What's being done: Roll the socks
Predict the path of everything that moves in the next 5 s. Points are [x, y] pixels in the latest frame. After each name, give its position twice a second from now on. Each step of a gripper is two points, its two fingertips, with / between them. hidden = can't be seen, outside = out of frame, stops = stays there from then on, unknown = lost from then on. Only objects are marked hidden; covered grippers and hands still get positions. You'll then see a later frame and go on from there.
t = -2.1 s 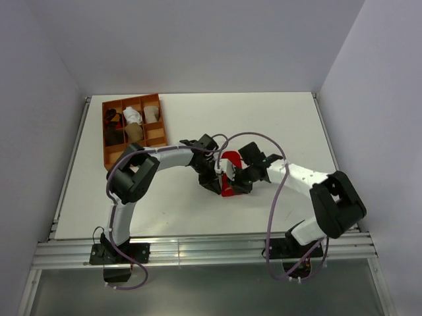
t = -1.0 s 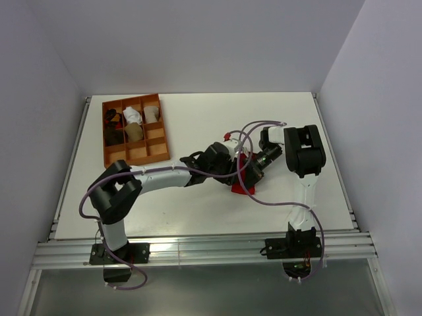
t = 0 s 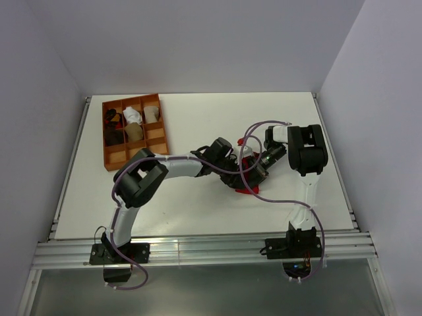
red sock: [249, 173] [249, 174] [247, 176] [243, 183] [239, 187] [238, 188] [238, 187] [238, 185] [237, 183] [239, 182] [243, 182]
robot's left gripper: [240, 185]/[244, 188] [246, 188]/[246, 188] [241, 192]/[241, 192] [236, 199]/[236, 199] [232, 203]/[232, 203] [232, 204]/[232, 204] [233, 202]/[233, 202] [233, 200]/[233, 200] [228, 196]/[230, 196] [222, 187]/[224, 185] [224, 173]/[230, 174]
robot's right gripper: [248, 189]/[249, 189] [250, 188]/[252, 187] [259, 172]/[264, 171] [258, 168]/[261, 166] [251, 187]/[253, 181] [246, 208]/[245, 195] [243, 213]/[241, 200] [240, 207]/[240, 200] [238, 200]/[238, 198] [241, 197]/[241, 196] [245, 197]/[245, 196]

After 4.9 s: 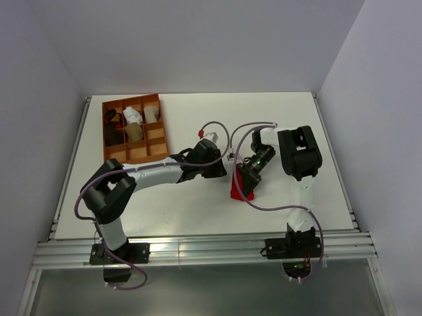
red sock: [243, 182] [244, 182] [245, 182] [246, 182] [249, 181] [251, 180] [253, 183] [253, 184] [253, 184] [258, 187] [259, 188]
robot's left gripper: [220, 173]/[225, 172] [239, 182]/[244, 187] [241, 194]/[244, 198] [241, 194]/[243, 196] [248, 193]/[248, 193] [249, 193]/[249, 193] [249, 197]/[249, 197] [250, 198]/[250, 198] [251, 197]/[251, 197] [255, 200]/[255, 200] [255, 201]/[255, 201]
robot's right gripper: [244, 197]/[244, 196] [245, 196]/[246, 196] [246, 197]/[246, 196] [246, 197]/[246, 197] [249, 193]/[254, 191] [255, 187]/[259, 183] [261, 170]/[265, 169] [254, 173]/[258, 172] [251, 170]/[252, 170] [246, 167]/[254, 165] [266, 143]/[275, 145]

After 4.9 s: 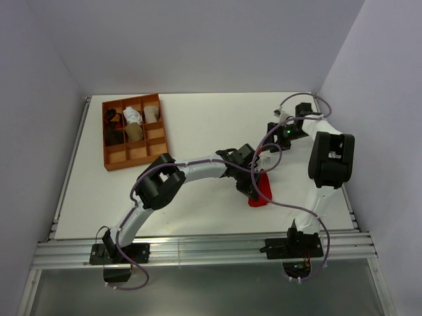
red sock: [259, 188] [257, 187] [253, 186] [248, 184] [244, 183] [242, 182] [243, 181] [244, 180] [242, 179] [238, 176] [232, 173]
robot's left gripper: [256, 201]/[256, 201] [254, 201]/[254, 201] [245, 197]/[245, 197] [240, 195]/[240, 195] [239, 195]/[239, 195] [237, 194]/[237, 194] [234, 190]/[238, 189] [225, 161]/[233, 160] [234, 168]/[242, 169] [241, 172]/[241, 172] [219, 161]/[219, 161]
robot's right gripper: [260, 150]/[269, 151] [274, 141]/[281, 139] [270, 178]/[275, 168] [254, 200]/[255, 184] [246, 201]/[245, 184] [245, 199]/[244, 189] [246, 195]/[246, 190] [247, 194]/[246, 190] [246, 194]/[246, 190] [246, 194]/[246, 190] [238, 181]/[238, 177]

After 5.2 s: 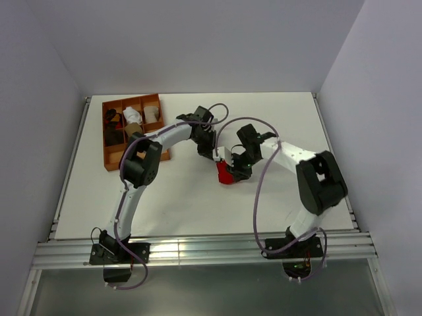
red sock: [226, 171] [227, 171] [229, 175] [230, 177] stops
robot's left gripper: [217, 160]/[217, 160] [217, 162]/[217, 162] [208, 165]/[213, 165] [223, 171]/[229, 173] [230, 176]/[234, 178] [224, 182]/[228, 185] [230, 183]/[230, 183] stops
robot's right gripper: [235, 181]/[235, 177] [233, 184]/[233, 182] [234, 189]/[235, 188] [235, 189]/[236, 189] [235, 189]/[236, 189] [235, 189]/[236, 189] [235, 190]/[238, 188] [243, 172]/[248, 168] [251, 180]/[255, 169] [241, 195]/[242, 179] [236, 192]/[235, 179]

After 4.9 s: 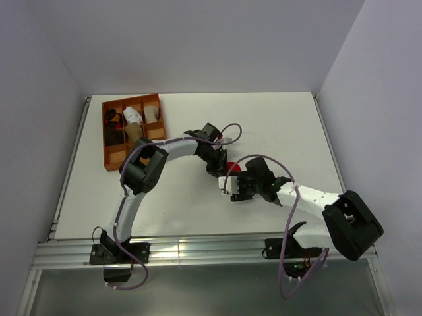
robot's left gripper: [229, 182]/[229, 182] [226, 183]/[228, 183] [217, 180]/[223, 177] [210, 168]/[216, 167] [225, 172]/[231, 174] [228, 181]/[232, 183] [231, 181]/[231, 181] [230, 182]/[230, 182] [232, 184]/[232, 184] stops
robot's right gripper: [235, 192]/[235, 178] [235, 185]/[235, 182] [235, 184]/[235, 181] [234, 183]/[234, 182] [235, 186]/[236, 185] [236, 185]/[237, 185] [238, 185]/[240, 182] [247, 172]/[251, 167] [256, 177]/[262, 166] [247, 194]/[248, 177] [240, 196]/[239, 179]

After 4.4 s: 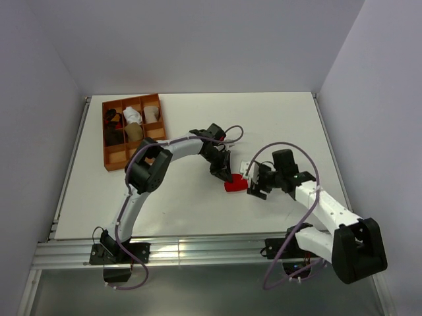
robot's left gripper: [232, 184]/[232, 184] [231, 186]/[231, 186] [229, 186]/[229, 186] [219, 181]/[225, 178] [205, 171]/[211, 170] [215, 173]/[223, 175] [214, 173]/[223, 181] [219, 178]/[229, 192] [227, 187]/[233, 202] [231, 186]/[237, 199] [236, 188]/[241, 200]
robot's right gripper: [248, 192]/[251, 175] [240, 195]/[239, 178] [237, 189]/[237, 185] [236, 185]/[236, 182] [236, 184]/[236, 181] [235, 184]/[236, 182] [236, 187]/[237, 185] [237, 188]/[238, 187] [239, 190]/[240, 190] [239, 192]/[240, 191] [241, 194]/[242, 194]

